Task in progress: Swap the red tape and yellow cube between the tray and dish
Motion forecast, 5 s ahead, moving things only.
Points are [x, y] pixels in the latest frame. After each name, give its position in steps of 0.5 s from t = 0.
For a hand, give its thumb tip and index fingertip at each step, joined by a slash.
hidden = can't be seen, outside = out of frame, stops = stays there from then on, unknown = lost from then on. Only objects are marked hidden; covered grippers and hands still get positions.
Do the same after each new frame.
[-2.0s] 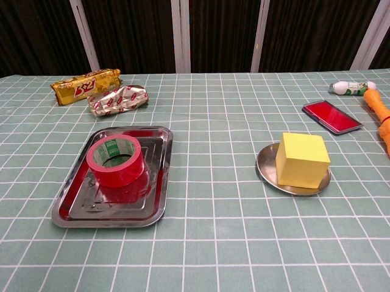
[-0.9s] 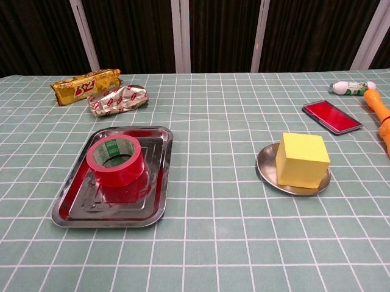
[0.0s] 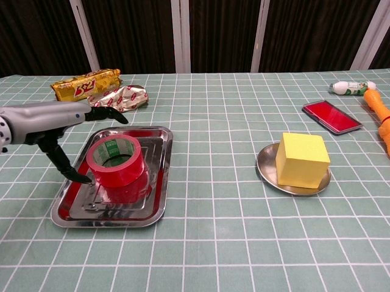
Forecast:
red tape roll: [116, 161] [116, 161] [116, 161] [132, 120] [192, 121] [214, 141] stops
yellow cube: [302, 160] [302, 160] [302, 160] [302, 160] [302, 160] [302, 160] [302, 160] [302, 160] [301, 160] [298, 157] [279, 152]
left robot hand: [91, 181]/[127, 122] [116, 189]/[148, 133] [114, 181]/[140, 140] [133, 140]/[152, 96] [197, 139]/[213, 100] [225, 134]/[232, 82] [101, 85]/[112, 10] outside outside outside outside
right robot hand: outside outside outside outside outside outside outside [388, 168]/[355, 89] [312, 168]/[292, 105] [295, 169]/[280, 112] [273, 166]/[258, 109]

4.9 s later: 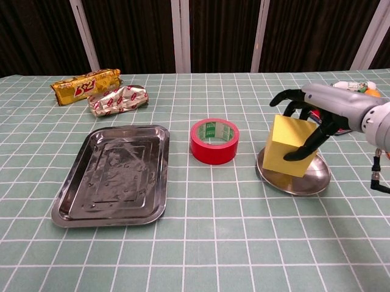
red tape roll: [214, 141] [214, 141] [214, 141] [214, 141] [214, 141] [214, 141] [214, 141] [212, 141] [243, 115] [277, 134] [297, 153]
yellow cube: [290, 146] [235, 178] [214, 197] stops
right robot hand: [284, 158]/[271, 105] [230, 196]/[207, 128] [229, 207]/[201, 129] [258, 175]/[227, 99] [237, 133]/[220, 72] [217, 153]/[203, 99] [213, 165]/[198, 117] [208, 159]/[198, 117] [238, 135]/[226, 91] [275, 155]/[259, 110] [298, 170]/[276, 118]

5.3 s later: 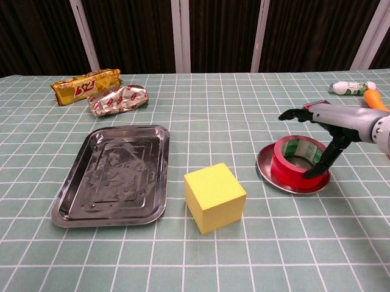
yellow cube: [214, 197] [214, 197] [214, 197] [214, 197] [214, 197] [214, 197] [217, 194] [169, 153] [106, 153] [100, 161] [102, 165]
left robot hand: outside outside [52, 134]/[107, 75] [89, 156]/[147, 100] [159, 196]/[221, 147] [195, 222]/[257, 173] [205, 219]/[253, 181] [160, 176]/[202, 141] [89, 167]/[127, 130] [84, 166]/[118, 123] outside

